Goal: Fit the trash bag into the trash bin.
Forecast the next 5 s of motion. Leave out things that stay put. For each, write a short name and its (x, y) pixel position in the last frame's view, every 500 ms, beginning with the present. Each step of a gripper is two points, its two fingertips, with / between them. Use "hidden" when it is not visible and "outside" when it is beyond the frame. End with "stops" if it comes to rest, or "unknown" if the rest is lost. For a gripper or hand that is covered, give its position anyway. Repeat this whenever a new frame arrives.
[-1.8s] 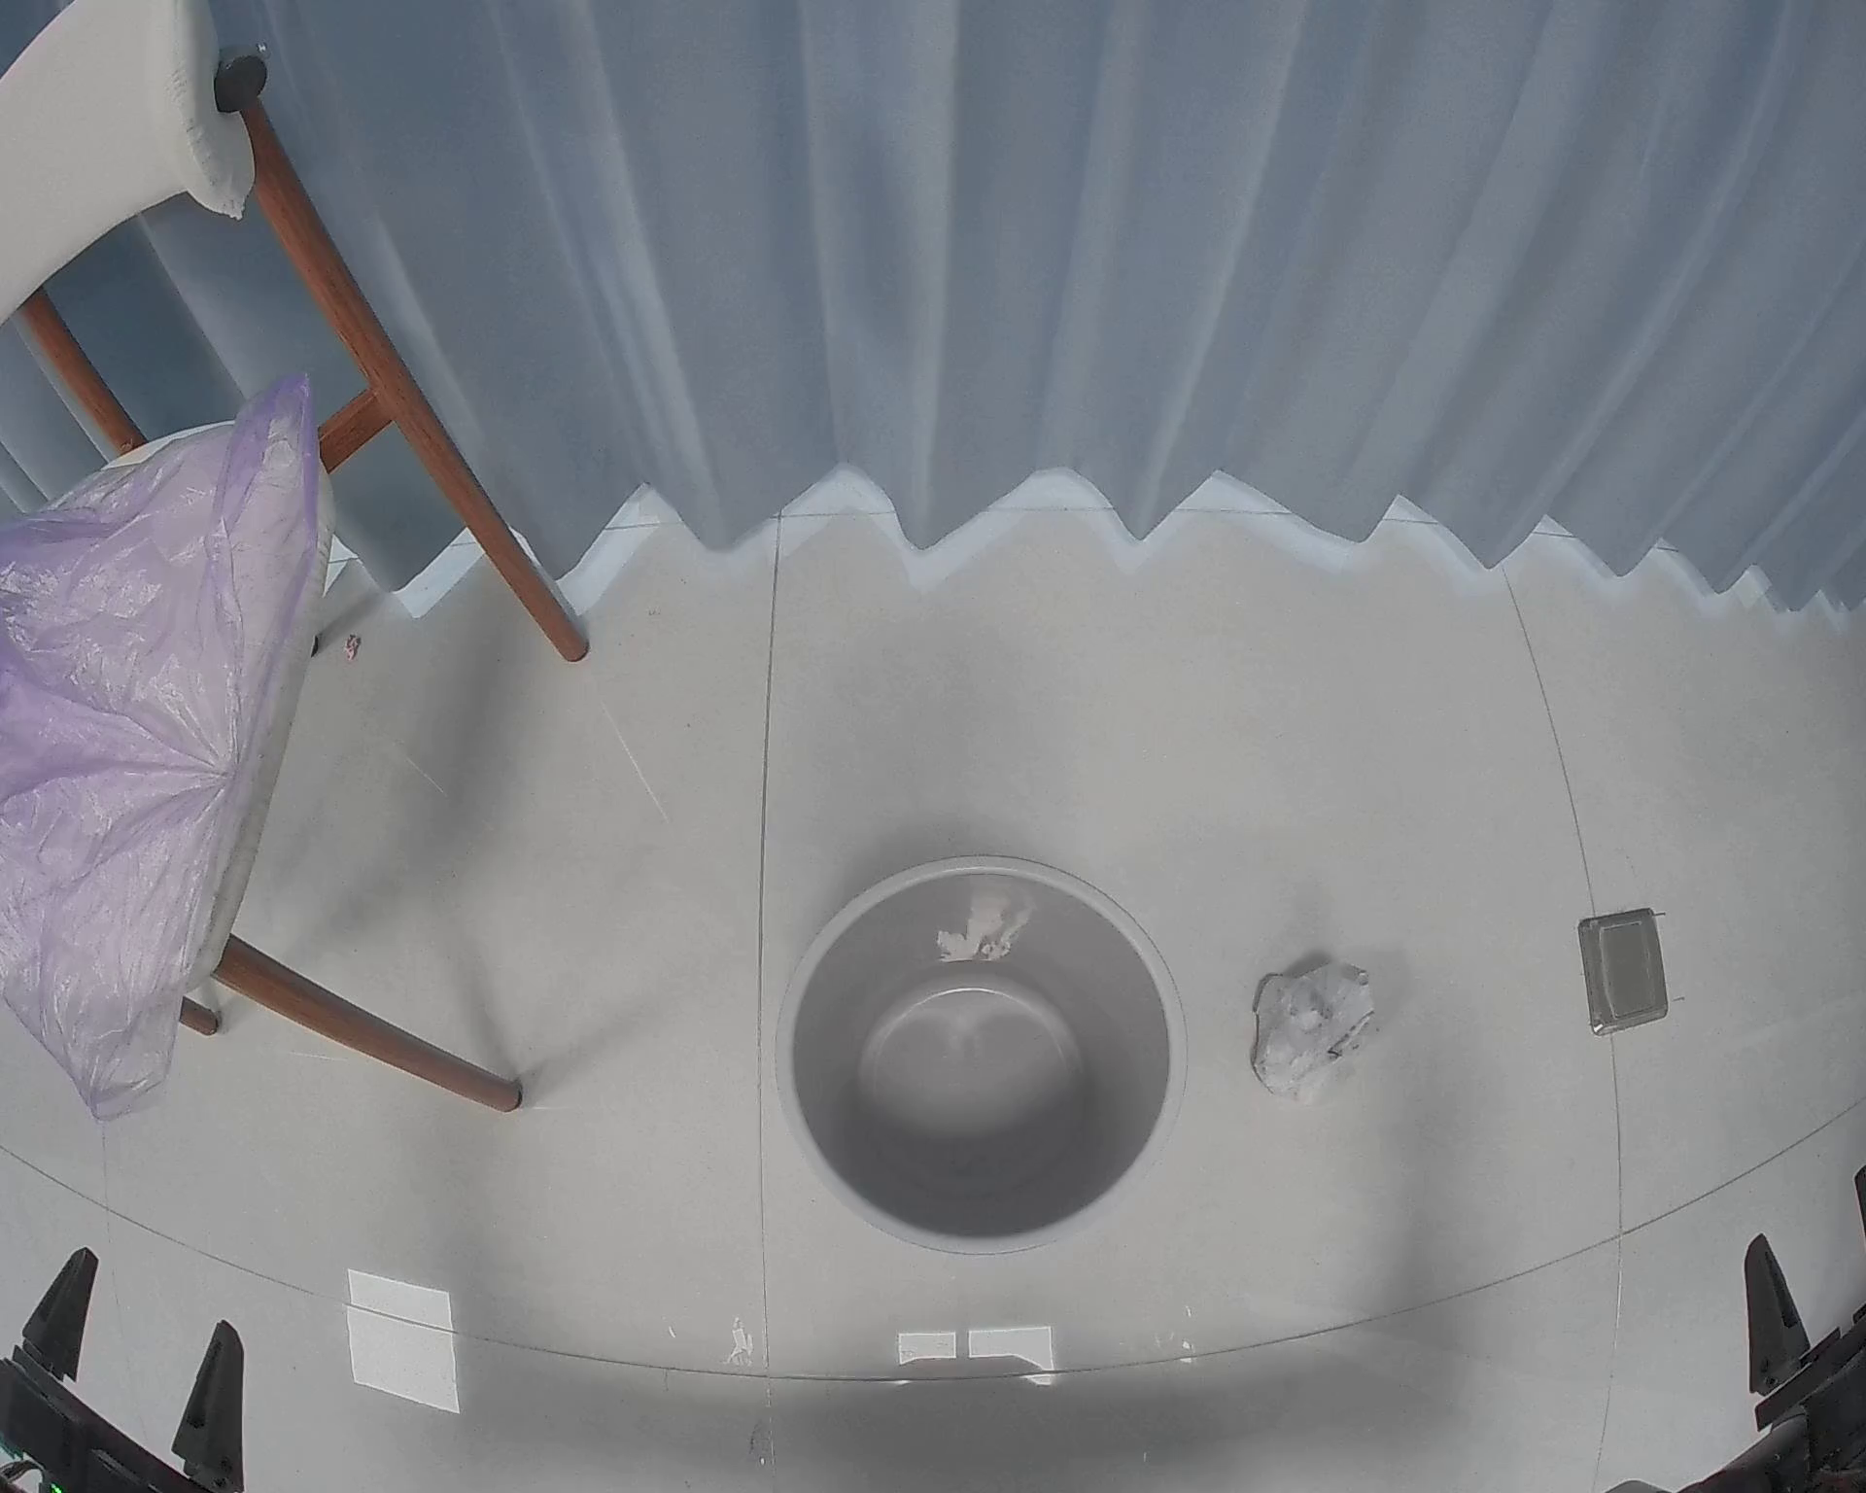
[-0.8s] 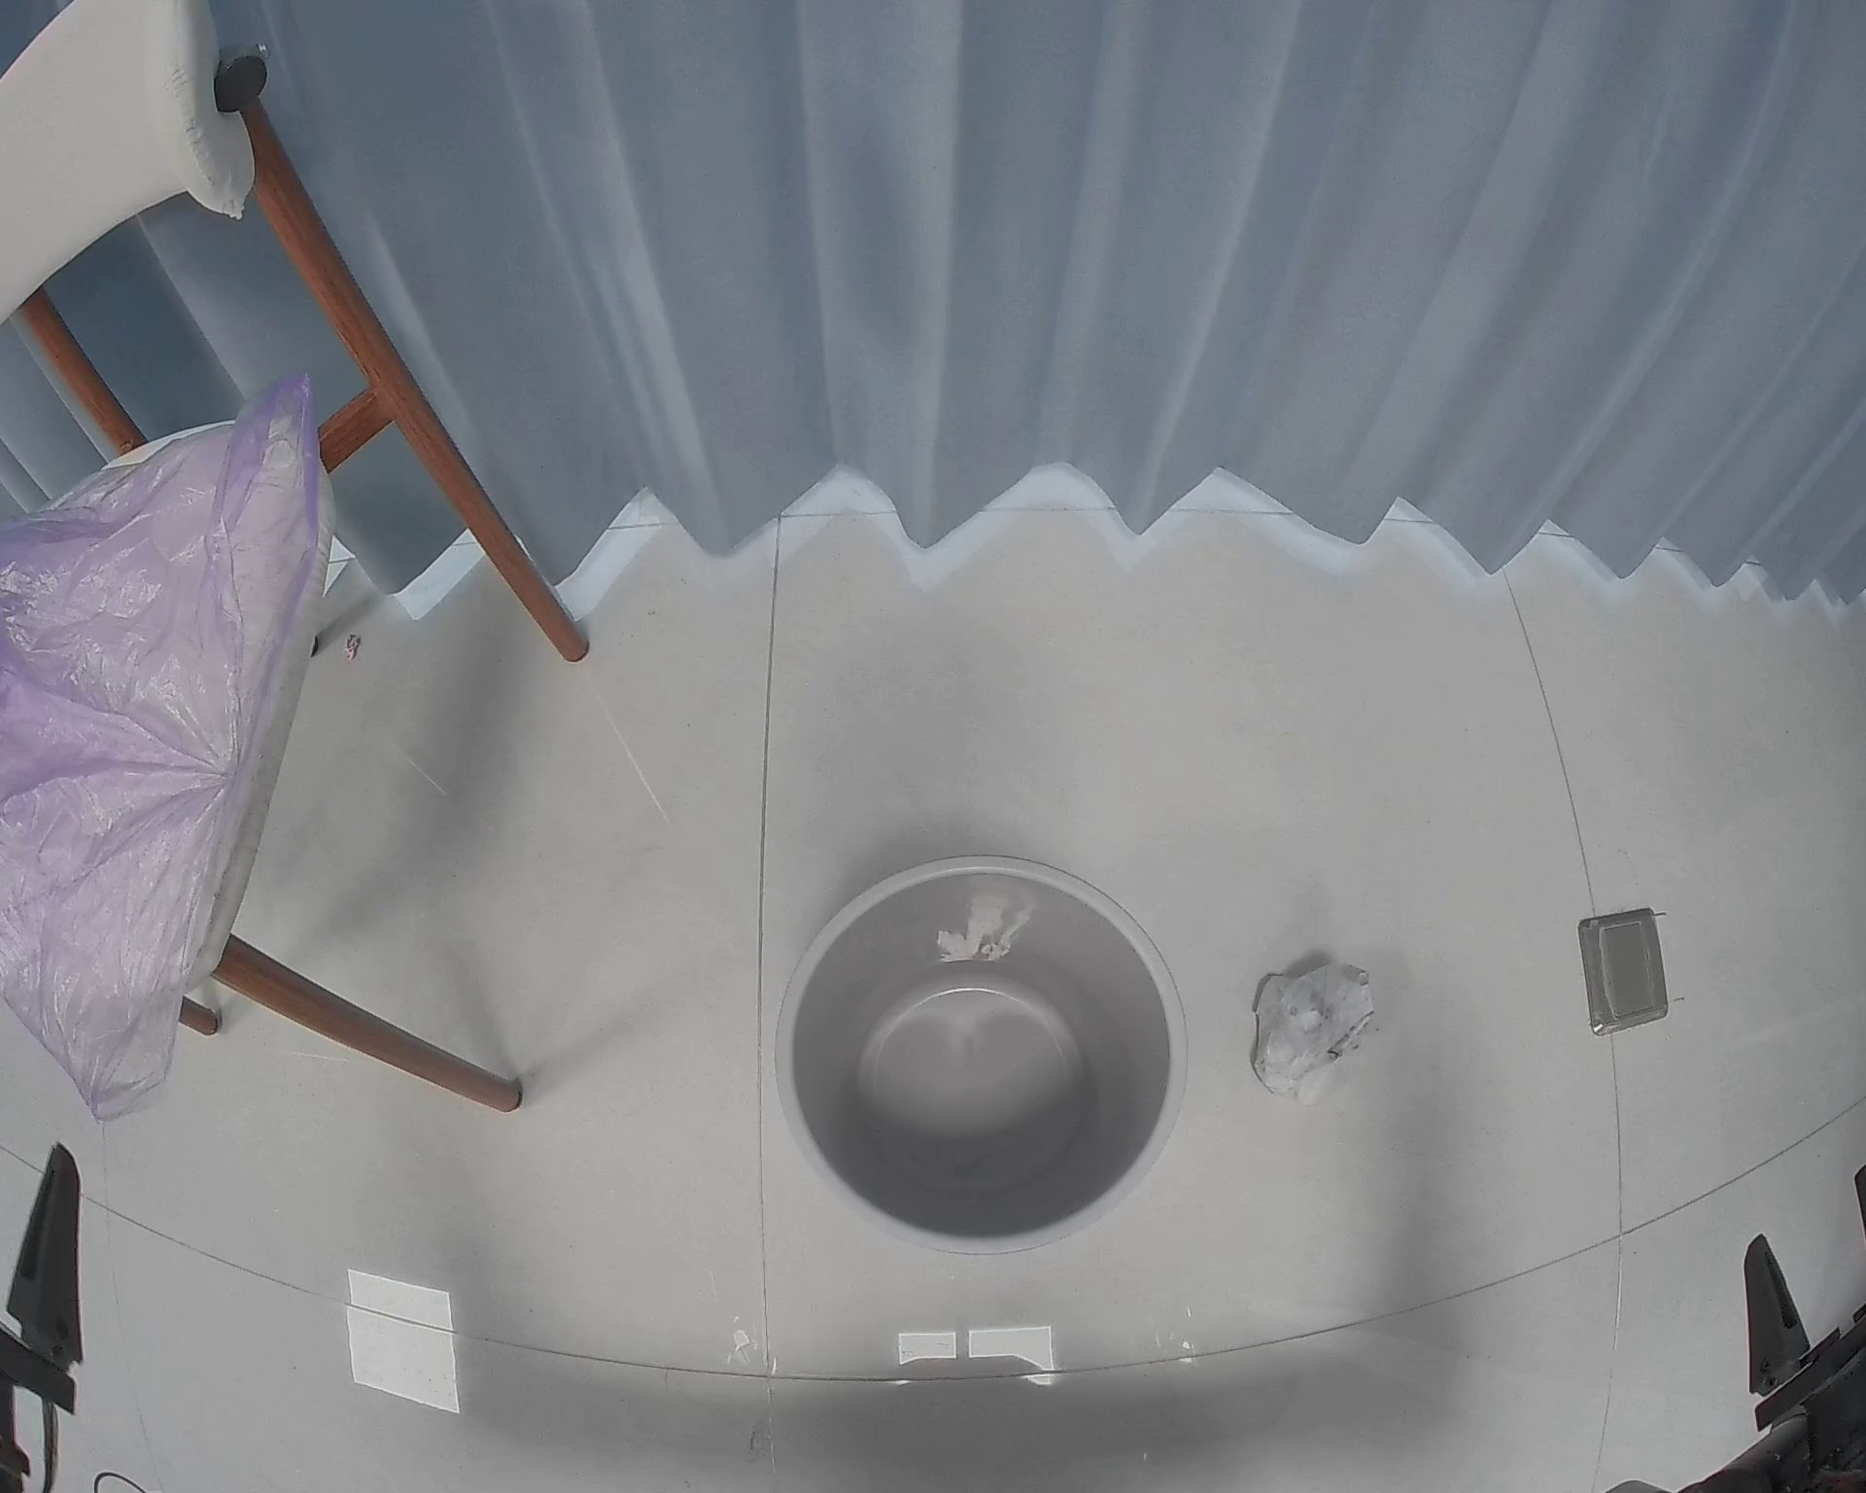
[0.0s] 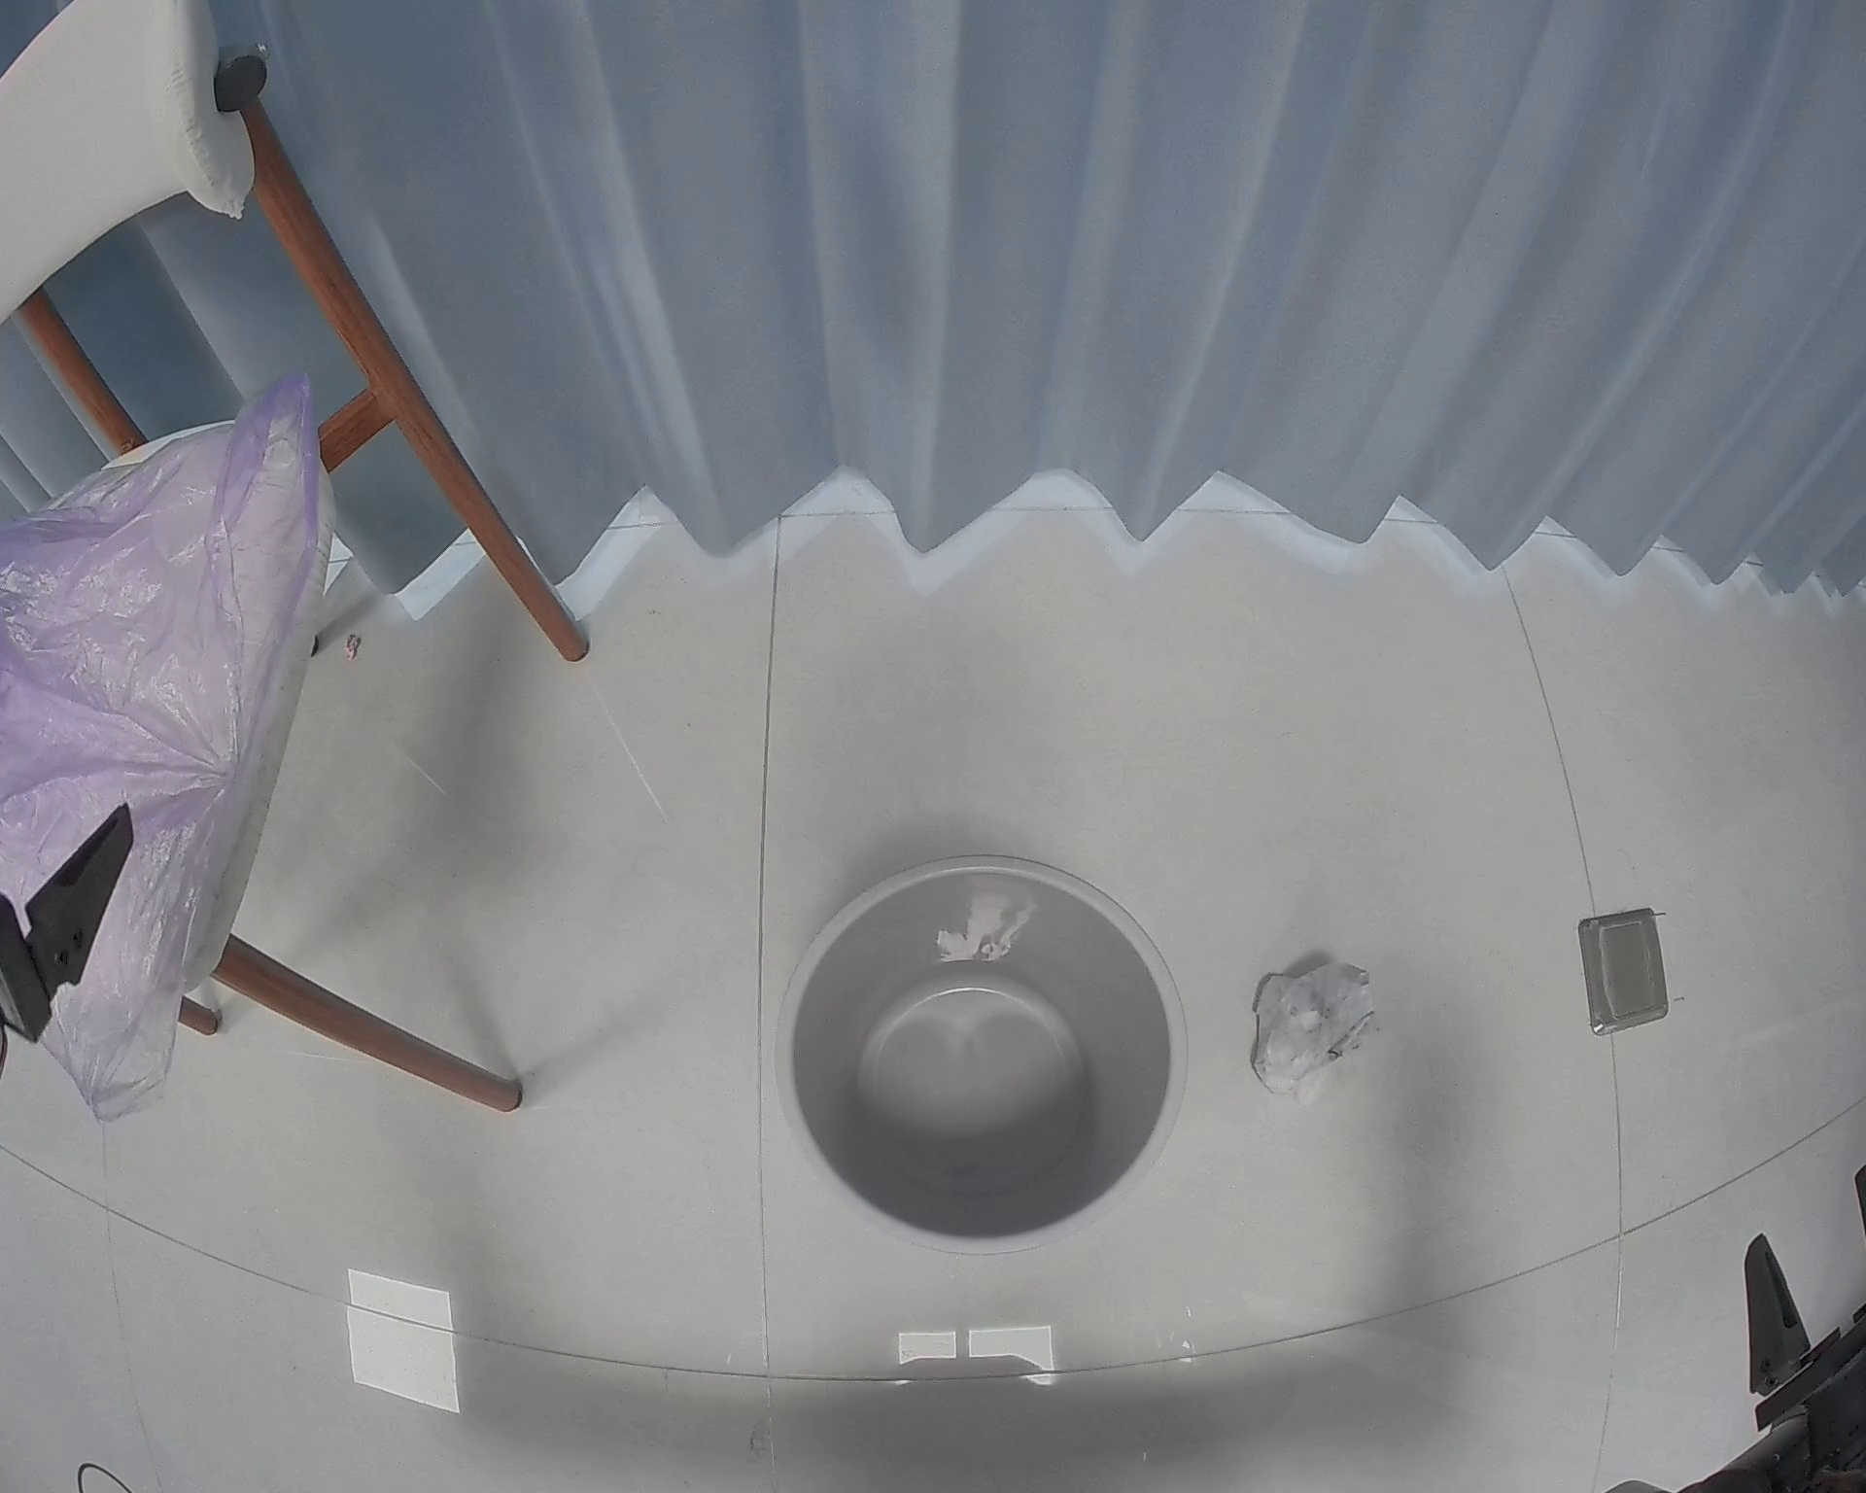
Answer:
purple plastic trash bag: (146, 729) (146, 729) (146, 729) (146, 729) (143, 730) (154, 732) (189, 728) (241, 716) (317, 698) (451, 687) (548, 752)
robot's left gripper: outside/(121, 816) (78, 713)/(216, 769) (145, 692)/(279, 773) (180, 657)/(307, 730) (222, 695)/(254, 712) (228, 713)/(247, 720) (280, 733)/(287, 731) (279, 711)/(282, 708) (343, 597)/(342, 595) (412, 741)/(400, 744) (488, 699)/(475, 701)

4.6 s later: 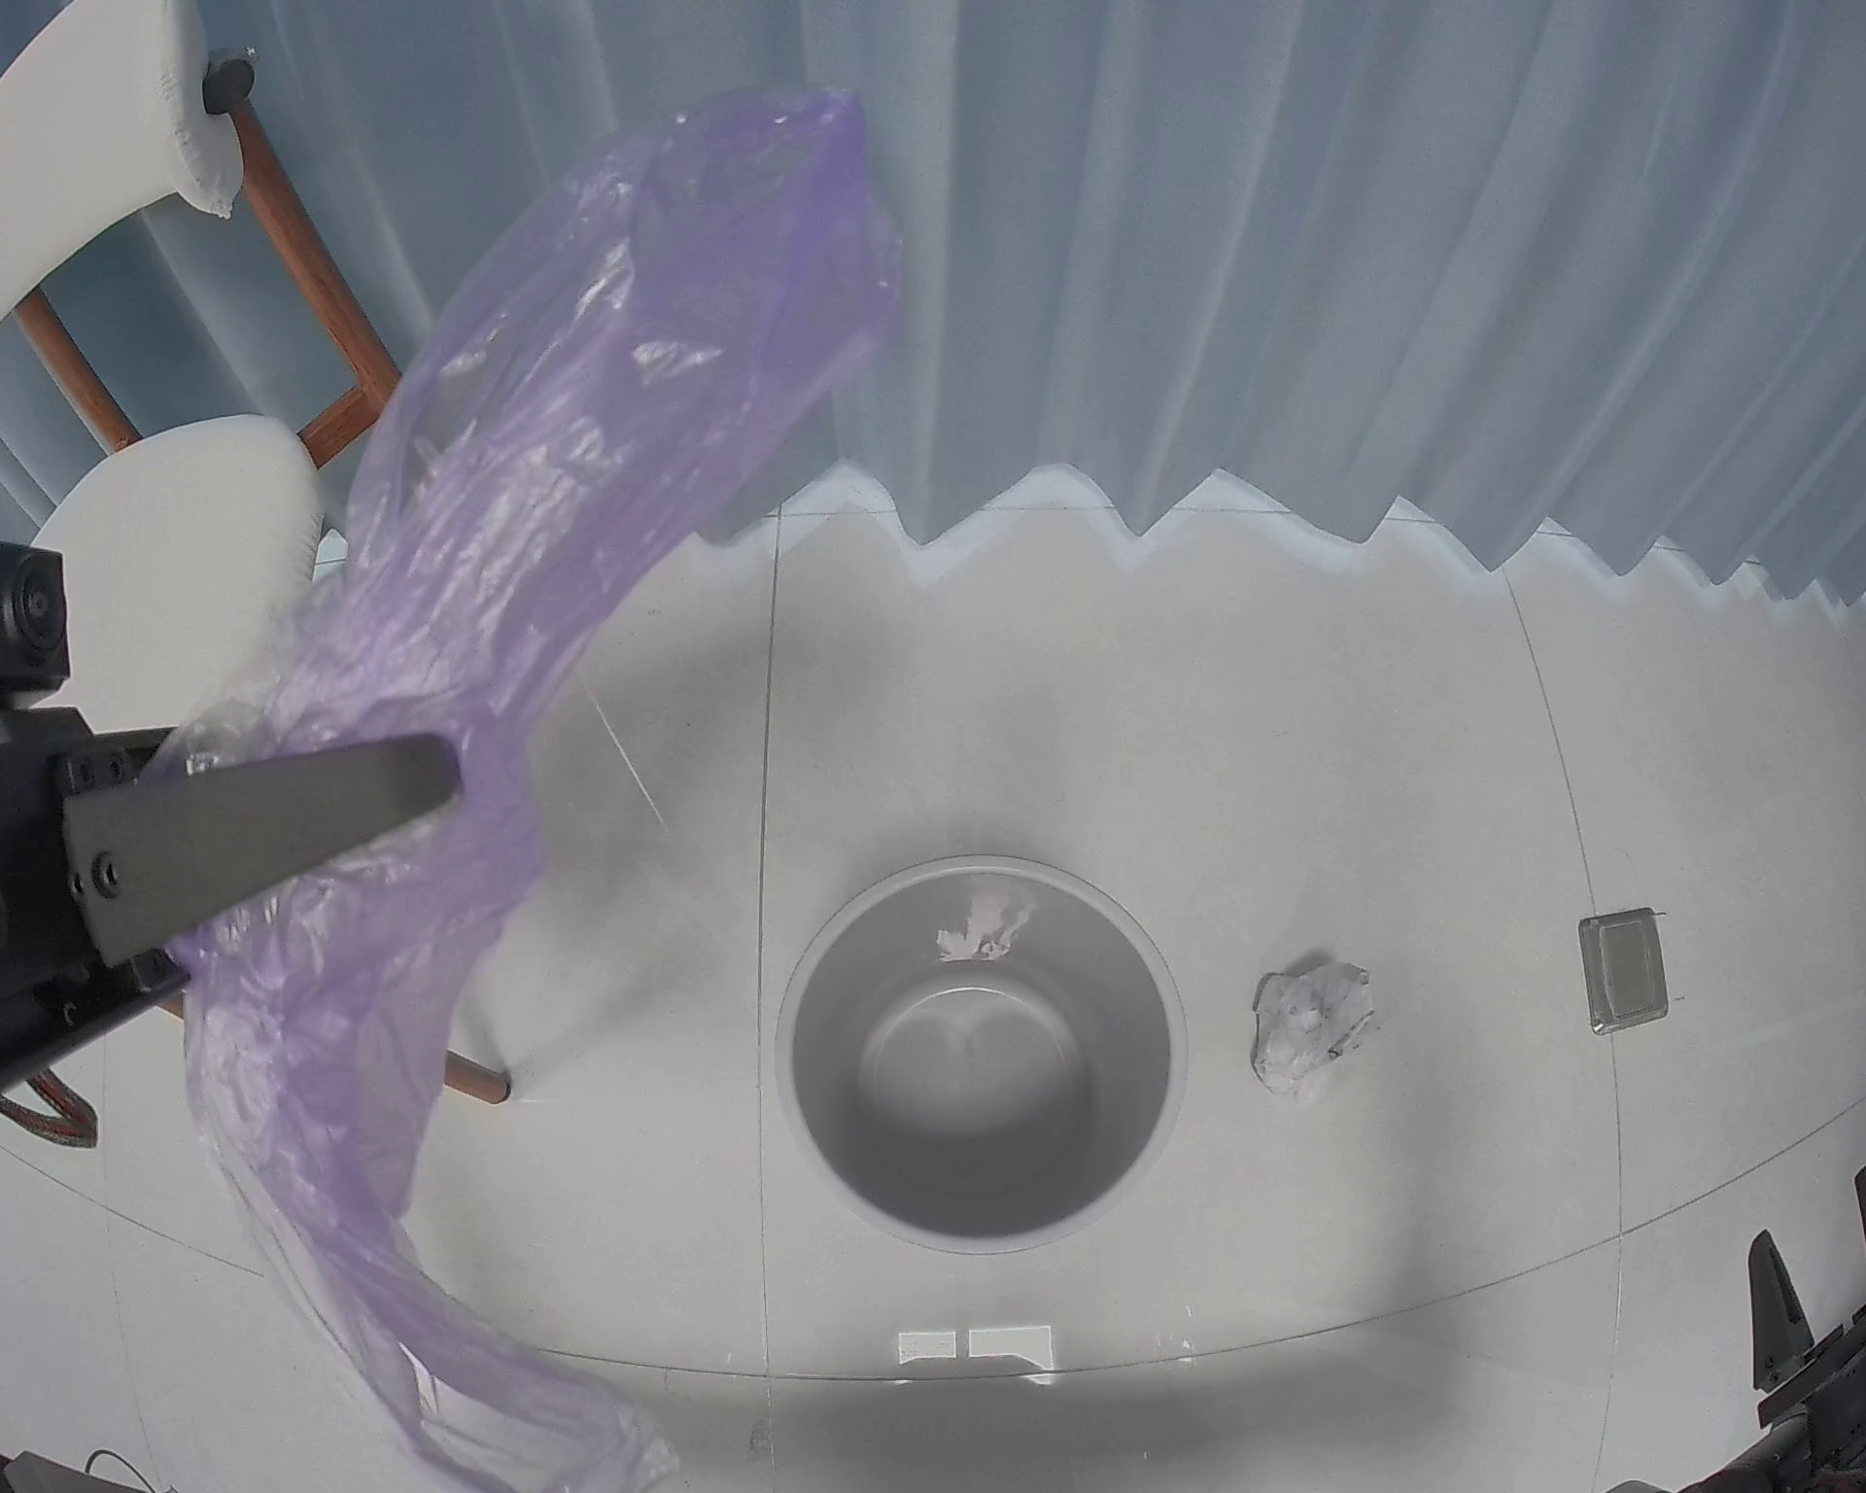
purple plastic trash bag: (481, 685) (564, 769) (648, 852) (714, 919) (763, 928) (843, 937) (949, 958) (1027, 992) (1011, 1017) (963, 1026) (968, 1052)
robot's left gripper: (422, 757)/(407, 761) (497, 664)/(485, 665) (575, 646)/(570, 645) (636, 730)/(633, 730) (758, 754)/(757, 755) (878, 807)/(880, 809) (970, 809)/(976, 812) (1125, 992)/(1132, 997) (1000, 855)/(1007, 857) (972, 866)/(982, 872) (991, 917)/(999, 926)
robot's right gripper: (1765, 1240)/(1860, 1183) (1765, 1240)/(1860, 1183) (1766, 1239)/(1860, 1183) (1766, 1240)/(1860, 1183) (1765, 1240)/(1860, 1183) (1765, 1240)/(1860, 1183) (1765, 1240)/(1860, 1183) (1764, 1241)/(1860, 1184) (1761, 1244)/(1859, 1184) (1761, 1245)/(1857, 1183) (1770, 1162)/(1810, 1144)

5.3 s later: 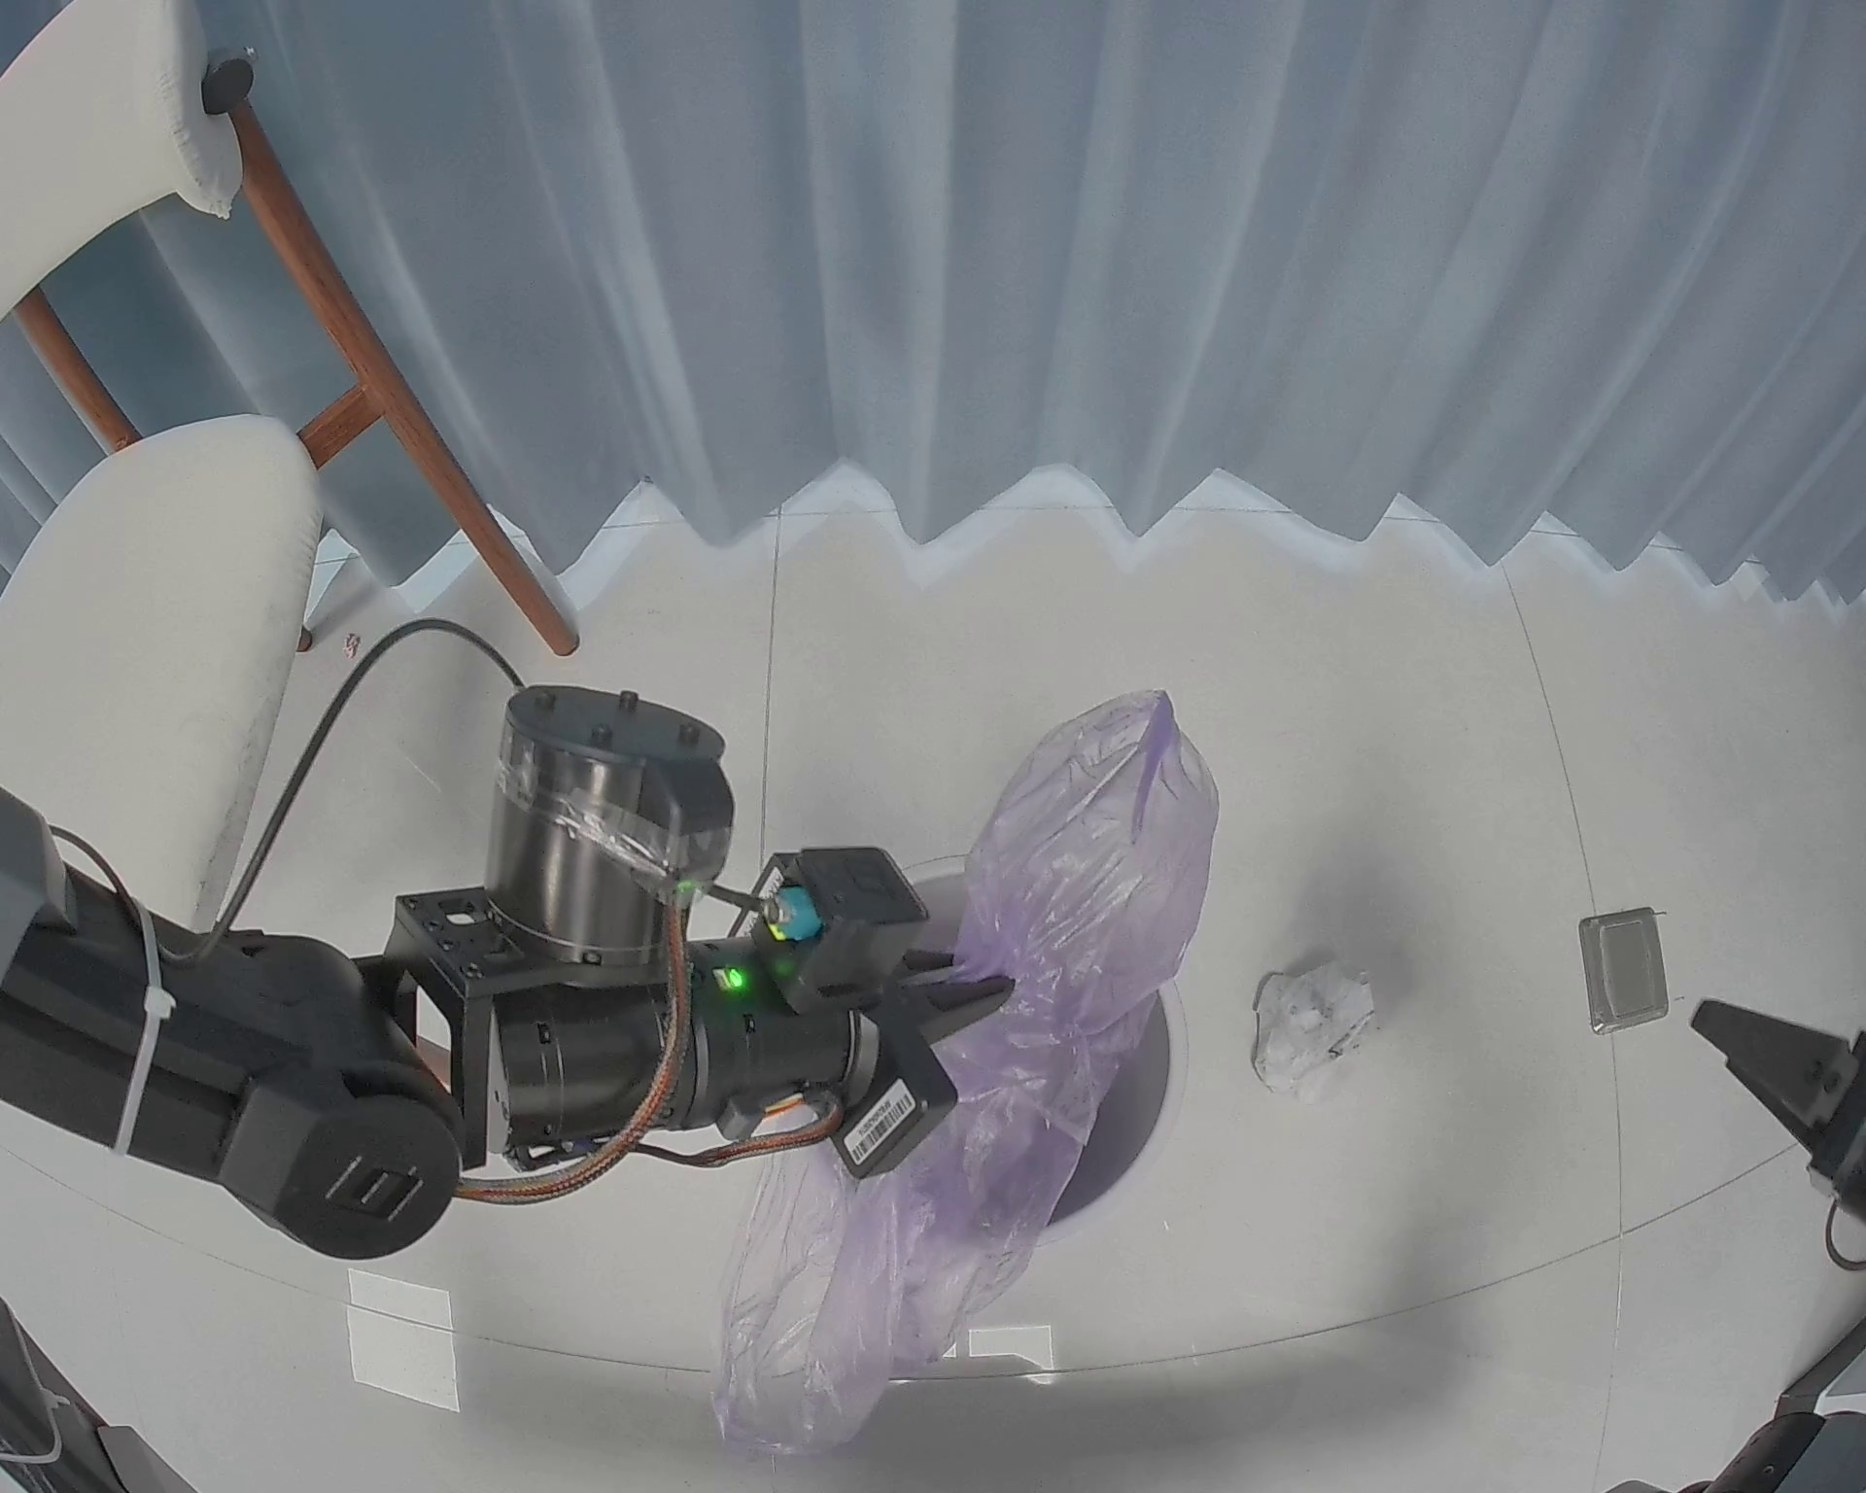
purple plastic trash bag: (971, 1067) (990, 1093) (1006, 1114) (1006, 1116) (1011, 1118) (1013, 1124) (1012, 1136) (1014, 1147) stops
robot's left gripper: (995, 974)/(1003, 985) (1030, 1071)/(1036, 1083) (1053, 1087)/(1059, 1098) (1059, 1088)/(1065, 1100) (1058, 1086)/(1063, 1097) (1077, 1109)/(1083, 1121) (1065, 1118)/(1071, 1129) (1056, 1160)/(1063, 1171) (1043, 1166)/(1053, 1181) (892, 1129)/(1046, 1295) (728, 1312)/(877, 1458)
robot's right gripper: (1707, 1017)/(1738, 1066) (1416, 979)/(1509, 1043) (1249, 923)/(1376, 988) (1180, 940)/(1322, 983) (1203, 1001)/(1348, 1035) (1188, 948)/(1333, 990) (1216, 1046)/(1363, 1070) (1215, 1062)/(1363, 1080) (1279, 1067)/(1288, 1068) (1286, 1064)/(1295, 1065) (1296, 1045)/(1305, 1046)

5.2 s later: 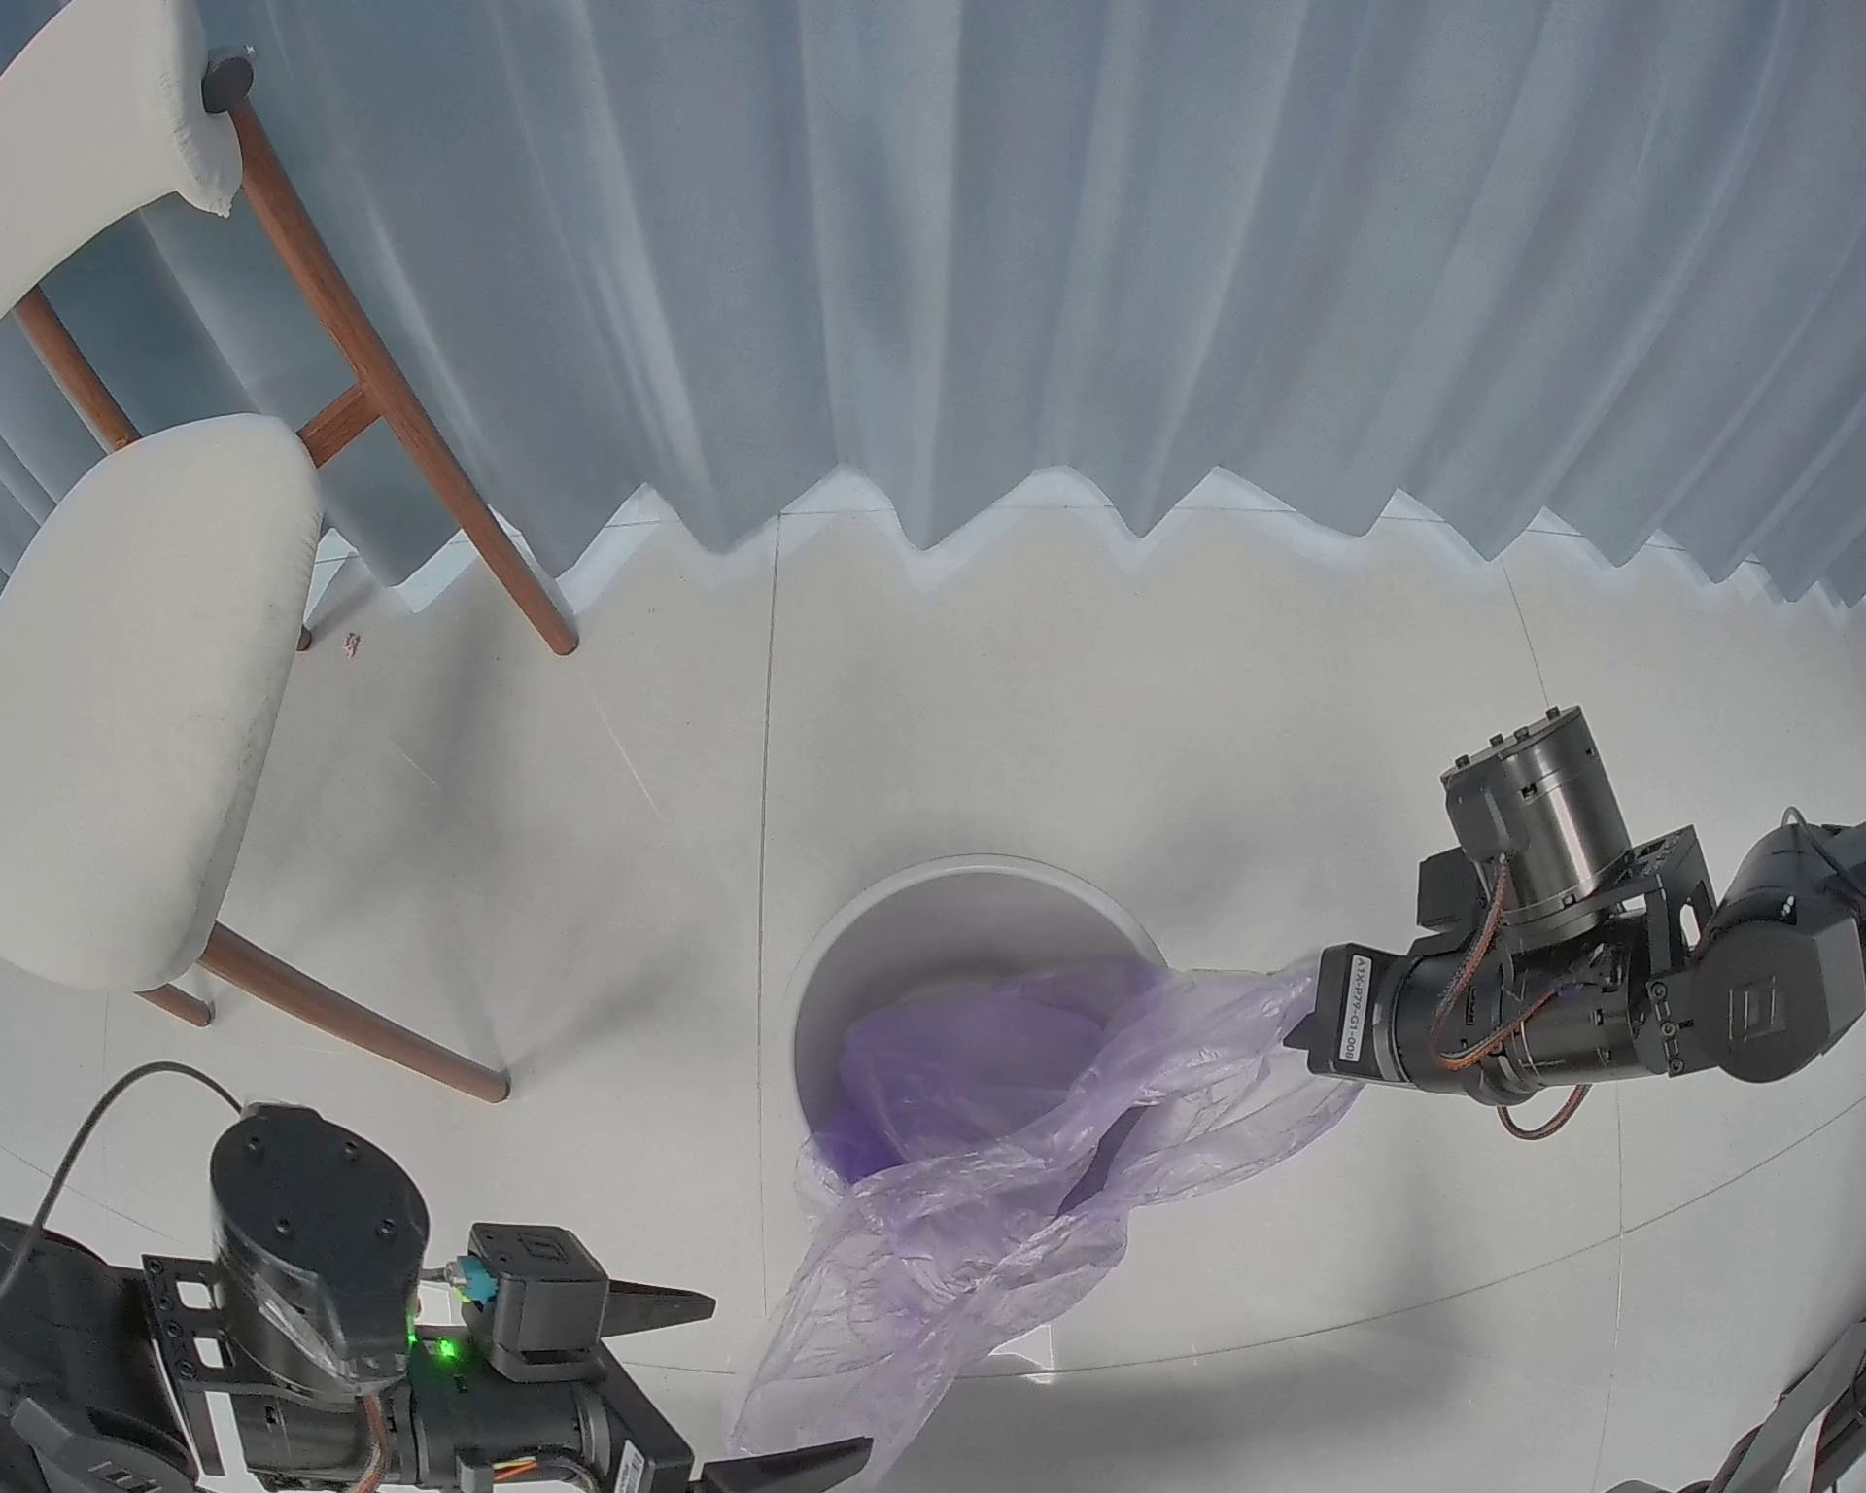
purple plastic trash bag: (1018, 1155) (1022, 1150) (1026, 1146) (1008, 1075) (980, 1010) (977, 935) (981, 901) (986, 938) (988, 923) stops
robot's left gripper: (716, 1310)/(863, 1450) (807, 1214)/(956, 1326) (880, 1179)/(889, 1185) (899, 998)/(906, 997) (880, 909)/(888, 904) (906, 782)/(914, 777) (901, 788)/(909, 783) (845, 845)/(853, 841) (913, 853)/(921, 849) (953, 848)/(962, 843) (943, 835)/(951, 830)
robot's right gripper: (1297, 1039)/(1305, 1041) (1298, 1032)/(1307, 1033) (1308, 1005)/(1316, 1008) (1313, 901)/(1320, 905) (1287, 838)/(1295, 843) (1251, 761)/(1258, 765) (1237, 742)/(1244, 745) (1225, 756)/(1240, 765) (1093, 751)/(1211, 853) (1021, 776)/(1154, 874) (1073, 863)/(1081, 869)

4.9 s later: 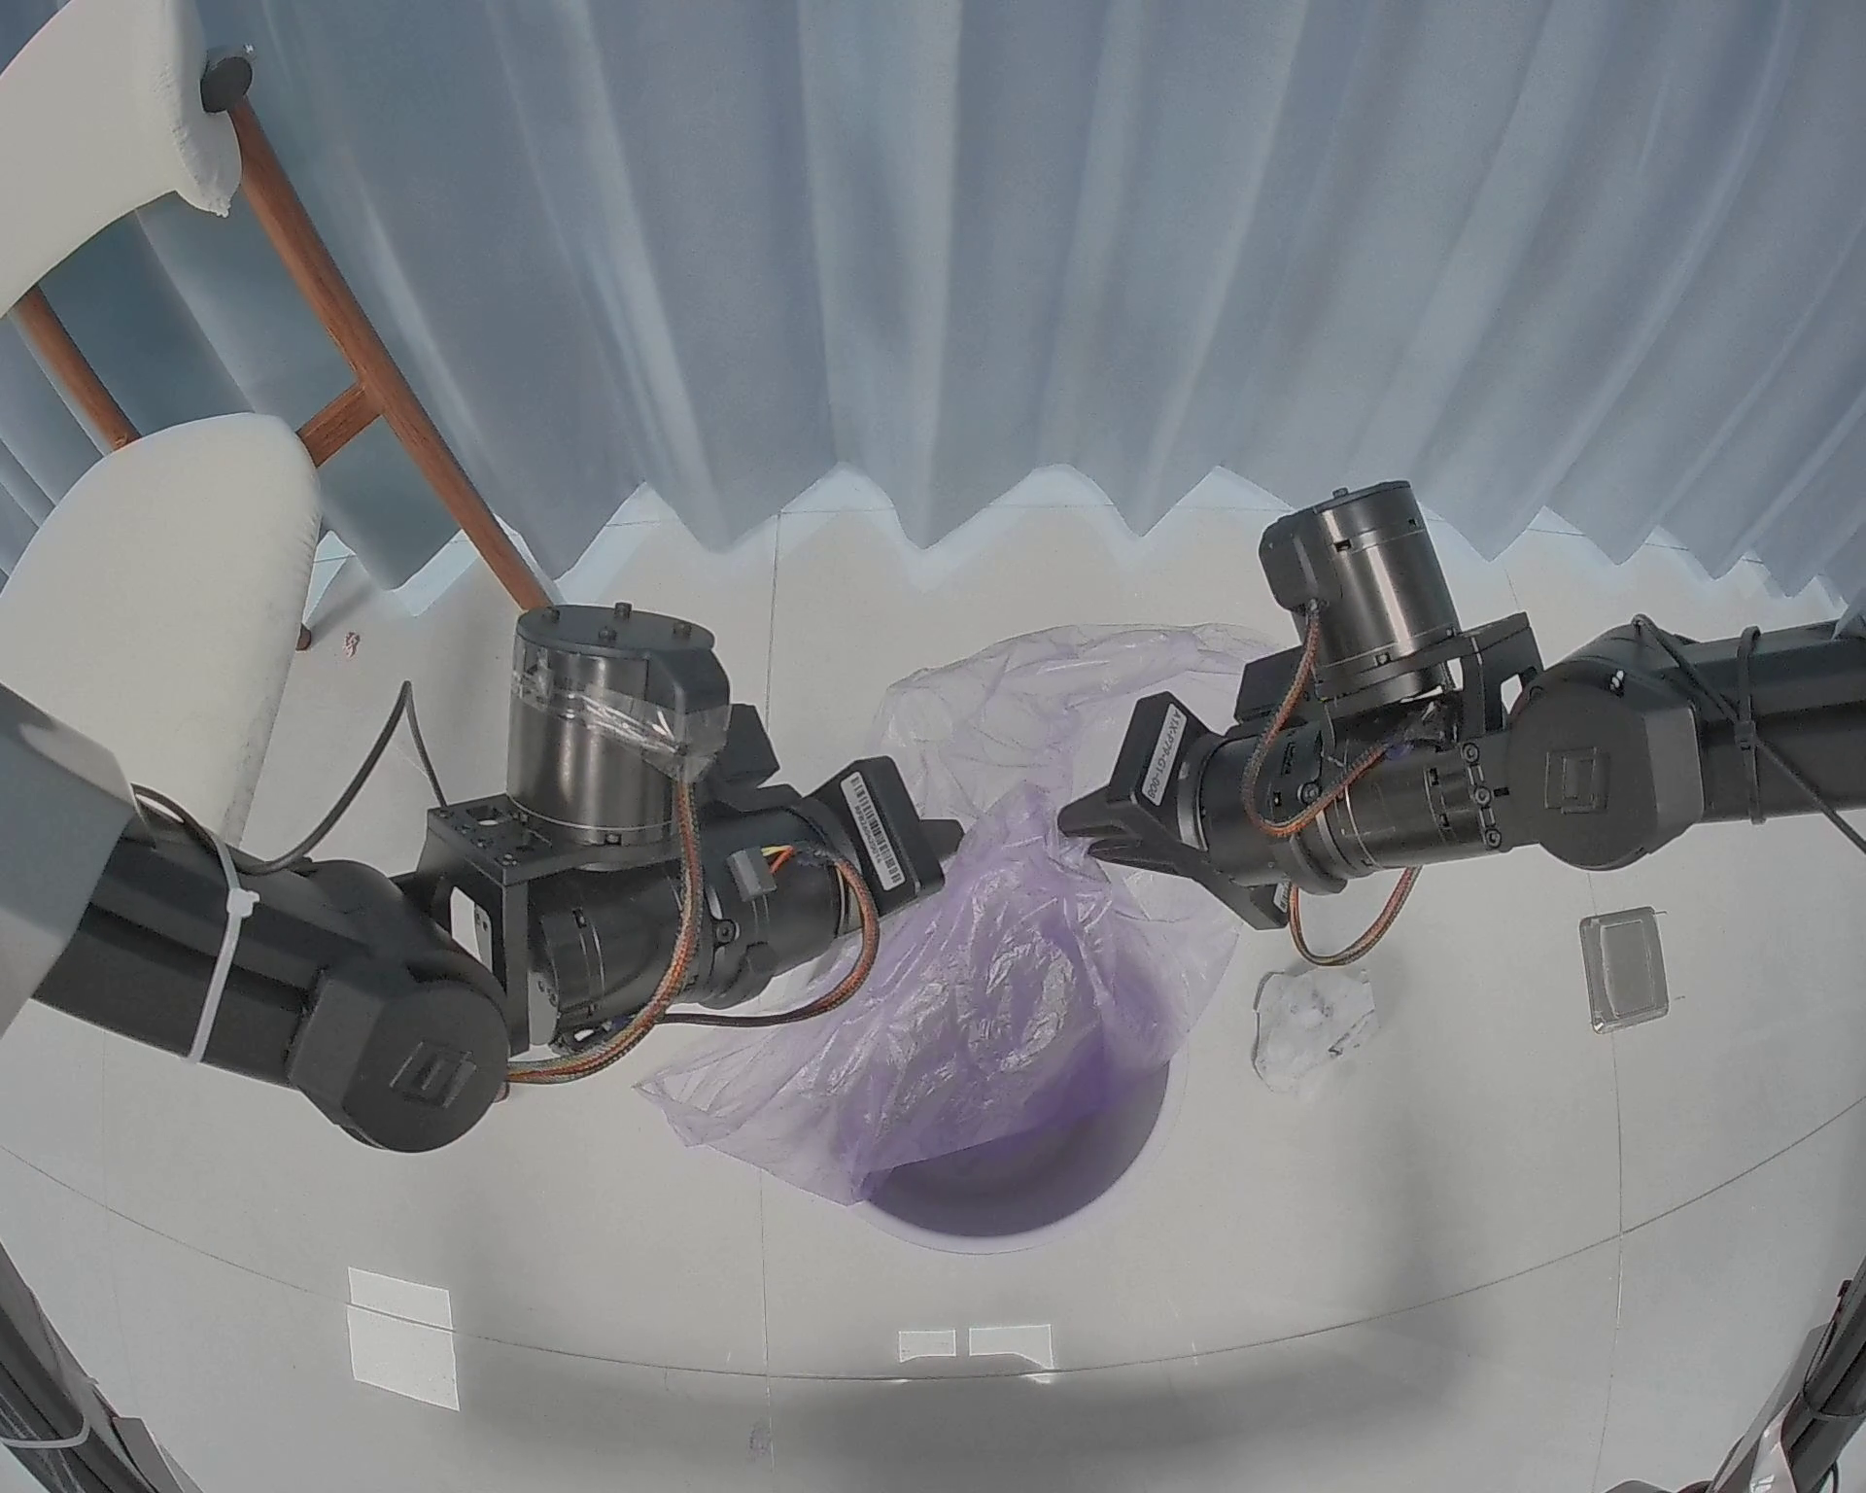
purple plastic trash bag: (983, 918) (1013, 897) (1034, 875) (1018, 855) (1014, 889) (1006, 932) (1006, 950) (1013, 963) (1021, 977) (1061, 965) (1082, 980)
robot's left gripper: (950, 839)/(959, 834) (864, 806)/(872, 801) (740, 858)/(748, 852) (691, 828)/(698, 822) (749, 889)/(756, 884) (727, 1000)/(734, 996) (737, 962)/(744, 958) (819, 965)/(827, 962) (821, 987)/(830, 984) (752, 1005)/(760, 1003) (710, 1046)/(719, 1045)
robot's right gripper: (1068, 835)/(1098, 856) (1157, 884)/(1164, 889) (1324, 765)/(1330, 771) (1307, 713)/(1313, 717) (1262, 795)/(1268, 800) (1265, 900)/(1271, 904) (1234, 821)/(1322, 917) (1123, 821)/(1237, 949) (1071, 945)/(1208, 979) (1267, 1084)/(1275, 1085) (1321, 1121)/(1328, 1123)

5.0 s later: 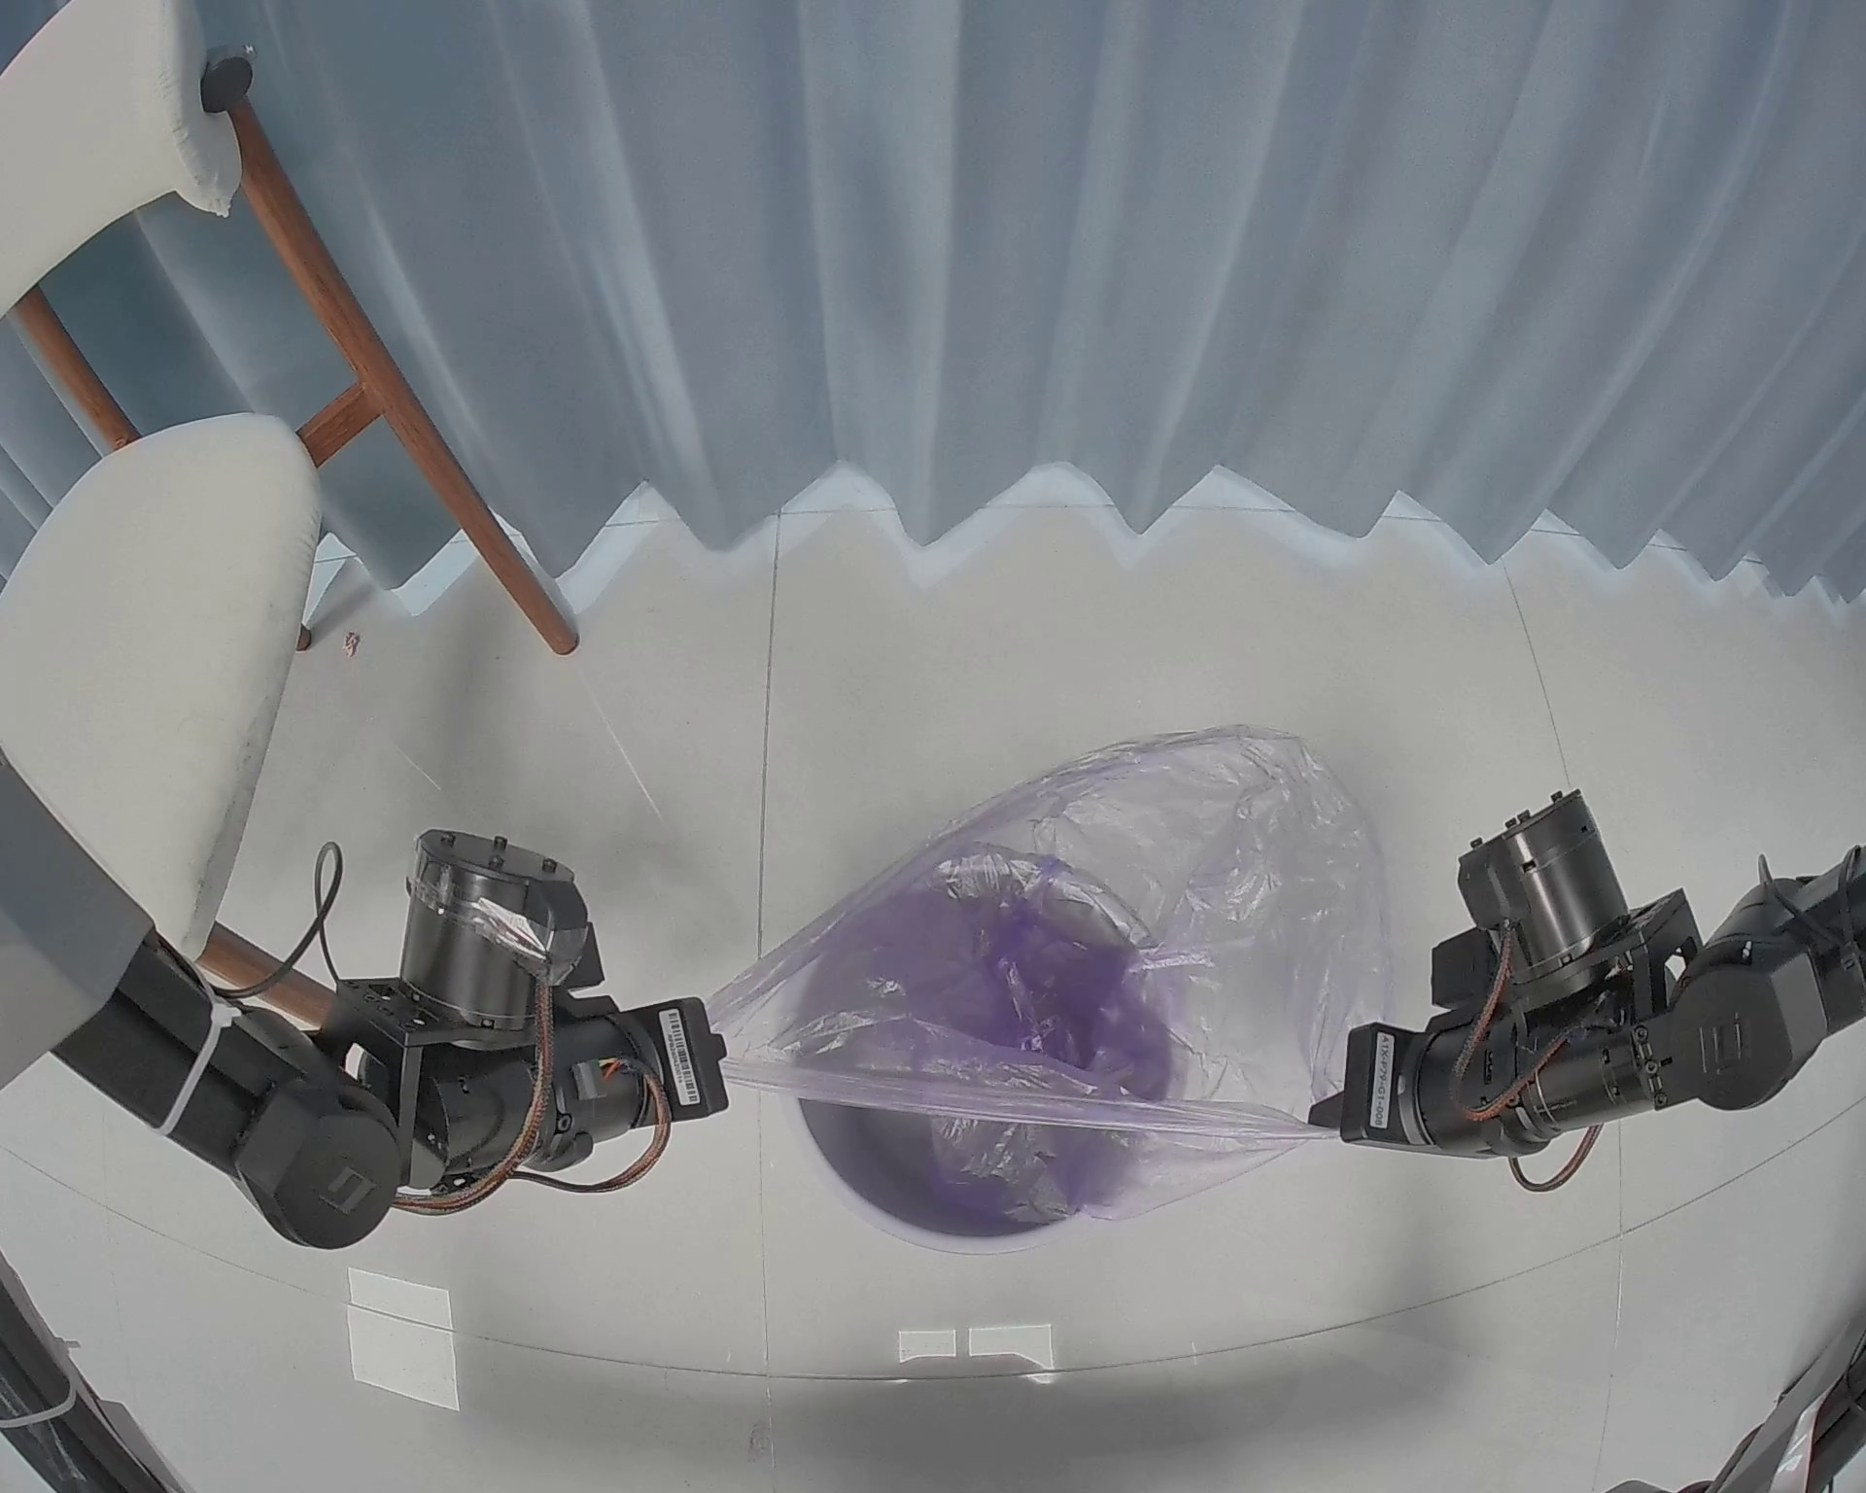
purple plastic trash bag: (1082, 980) (1019, 1027) (963, 1066) (942, 1067) (937, 1050) (939, 1056) (945, 1059) (959, 1067) (971, 1067) stops
robot's left gripper: (710, 1046)/(719, 1045) (649, 1086)/(658, 1086) (645, 1129)/(653, 1130) (625, 1119)/(633, 1119) (693, 1034)/(701, 1034) (642, 1033)/(758, 1029) (585, 1050)/(721, 1053) (625, 938)/(762, 953) (698, 937)/(823, 954) (758, 973)/(840, 860) (844, 942)/(915, 843)
robot's right gripper: (1321, 1121)/(1328, 1123) (1206, 1210)/(1214, 1209) (1181, 1282)/(1190, 1280) (1163, 1287)/(1171, 1286) (1181, 1246)/(1190, 1246) (1120, 1280)/(1270, 1270) (1049, 1222)/(1210, 1181) (1160, 1118)/(1171, 1116) (1177, 1074)/(1186, 1072) stops

